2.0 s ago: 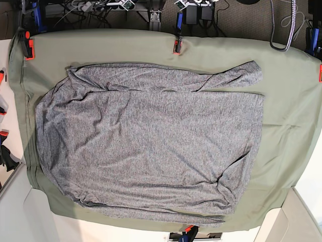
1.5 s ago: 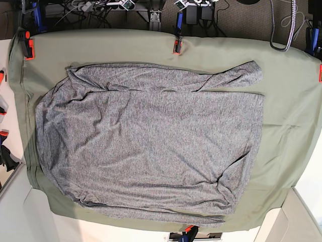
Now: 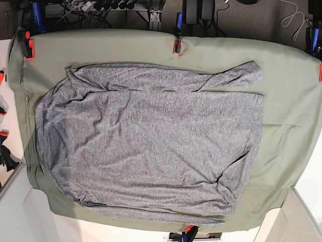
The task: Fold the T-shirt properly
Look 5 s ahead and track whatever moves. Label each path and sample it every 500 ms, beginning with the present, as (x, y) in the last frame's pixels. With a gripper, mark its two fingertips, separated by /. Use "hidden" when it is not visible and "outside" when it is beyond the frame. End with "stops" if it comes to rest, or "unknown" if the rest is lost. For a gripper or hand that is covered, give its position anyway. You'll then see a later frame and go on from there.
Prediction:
grey long-sleeved T-shirt: (147, 142) (147, 142) (147, 142) (147, 142) (147, 142) (147, 145) (147, 149) stops
robot's left gripper: outside (251, 26)/(244, 21) (262, 49)/(252, 38) (261, 71)/(246, 55) (247, 83)/(233, 67) (244, 70)/(243, 69) (264, 97)/(263, 96) (254, 116)/(252, 113) (255, 105)/(249, 91) (245, 94)/(240, 79) (248, 104)/(240, 89)
robot's right gripper: outside (70, 43)/(70, 44) (76, 72)/(65, 87) (77, 81)/(67, 95) (76, 88)/(65, 101) (60, 102)/(59, 103) (58, 110)/(57, 111) (64, 118)/(63, 118) (68, 121)/(52, 131) (60, 112)/(46, 124) (61, 113)/(47, 123)

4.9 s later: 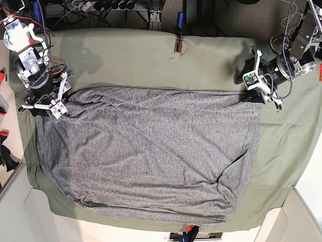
grey long-sleeved T-shirt: (147, 150) (147, 150) (149, 148) (153, 141) (153, 137) (152, 136) (155, 148) (155, 153) stops
robot's left gripper: (245, 100)/(237, 84) (243, 105)/(237, 89) (255, 95)/(255, 94) (268, 80)/(267, 78) (266, 76)/(266, 75) (272, 86)/(272, 85) (285, 116)/(284, 115) (276, 129)/(276, 128) (267, 136)/(261, 123) (264, 142)/(258, 127) (248, 110)/(243, 95)
robot's right gripper: (61, 113)/(46, 124) (61, 113)/(47, 123) (50, 115)/(50, 115) (56, 90)/(56, 90) (41, 89)/(41, 90) (54, 79)/(54, 79) (63, 105)/(63, 105) (64, 130)/(63, 130) (63, 134)/(62, 134) (74, 143)/(57, 151) (72, 124)/(57, 135)

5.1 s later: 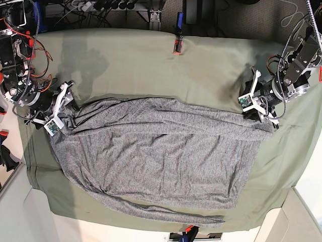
grey long-sleeved T-shirt: (155, 155) (155, 155) (155, 155) (155, 152) (155, 141) (155, 129) (155, 119) stops
robot's left gripper: (247, 114)/(241, 100) (252, 124)/(245, 111) (265, 133)/(259, 121) (256, 134)/(250, 122) (264, 126)/(264, 124) (273, 106)/(272, 104) (273, 83)/(273, 81) (272, 76)/(270, 67) (268, 76)/(265, 65) (266, 81)/(263, 69) (274, 133)/(266, 125)
robot's right gripper: (74, 120)/(59, 131) (75, 120)/(61, 131) (75, 123)/(60, 134) (74, 124)/(59, 135) (64, 125)/(63, 126) (51, 104)/(49, 105) (52, 77)/(51, 78) (64, 70)/(54, 80) (81, 88)/(69, 102) (68, 136)/(54, 144) (47, 157)/(35, 155)

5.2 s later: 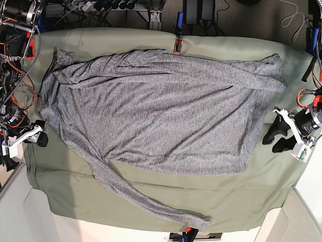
grey long-sleeved T-shirt: (155, 117) (155, 117) (155, 117) (155, 117) (155, 117) (156, 117) (158, 115) (157, 107) (155, 98) (155, 95) (155, 94)
robot's left gripper: (277, 149)/(266, 142) (266, 163)/(257, 164) (249, 157)/(239, 158) (240, 159)/(238, 159) (243, 160)/(241, 160) (244, 162)/(243, 162) (252, 168)/(251, 168) (261, 156)/(260, 155) (271, 127)/(270, 126) (271, 121)/(262, 115) (270, 120)/(261, 115)
robot's right gripper: (42, 151)/(30, 147) (54, 140)/(44, 136) (62, 140)/(52, 136) (68, 144)/(57, 140) (69, 147)/(58, 144) (73, 148)/(72, 148) (73, 152)/(72, 152) (61, 135)/(60, 135) (55, 116)/(54, 116) (64, 119)/(48, 121) (79, 167)/(61, 169)

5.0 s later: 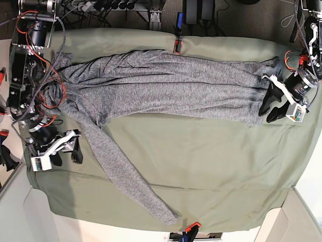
grey long-sleeved T-shirt: (155, 94) (155, 94) (156, 94) (157, 94) (158, 93) (158, 93) (158, 93) (158, 93) (159, 91) stops
robot's left gripper: (270, 120)/(261, 115) (270, 120)/(261, 115) (270, 123)/(260, 117) (265, 136)/(255, 129) (264, 134)/(254, 128) (263, 133)/(253, 127) (261, 132)/(251, 126) (261, 132)/(251, 126) (261, 131)/(251, 125) (259, 126)/(250, 119) (255, 137)/(239, 128)
robot's right gripper: (79, 167)/(61, 169) (100, 156)/(83, 160) (95, 156)/(94, 157) (121, 149)/(120, 149) (131, 146)/(109, 154) (132, 167)/(111, 170) (136, 161)/(115, 162) (135, 159)/(134, 159) (175, 148)/(175, 148) (192, 114)/(191, 114) (164, 125)/(142, 134)

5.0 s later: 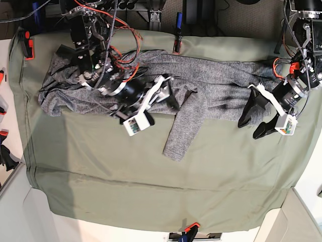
grey long-sleeved T-shirt: (160, 90) (160, 90) (161, 90) (162, 90) (162, 87) (162, 86) (162, 86) (162, 86) (159, 86) (154, 86) (154, 86)
robot's left gripper: (255, 137)/(239, 128) (205, 156)/(191, 150) (182, 150)/(170, 145) (200, 165)/(199, 165) (239, 125)/(239, 125) (270, 112)/(252, 105) (301, 100)/(288, 101) (286, 90)/(280, 94) (257, 94)/(252, 96) (243, 97)/(233, 97) (272, 115)/(270, 115)
robot's right gripper: (164, 125)/(142, 134) (75, 143)/(56, 140) (69, 140)/(50, 137) (69, 139)/(49, 136) (68, 139)/(49, 136) (68, 140)/(49, 136) (69, 136)/(50, 133) stops

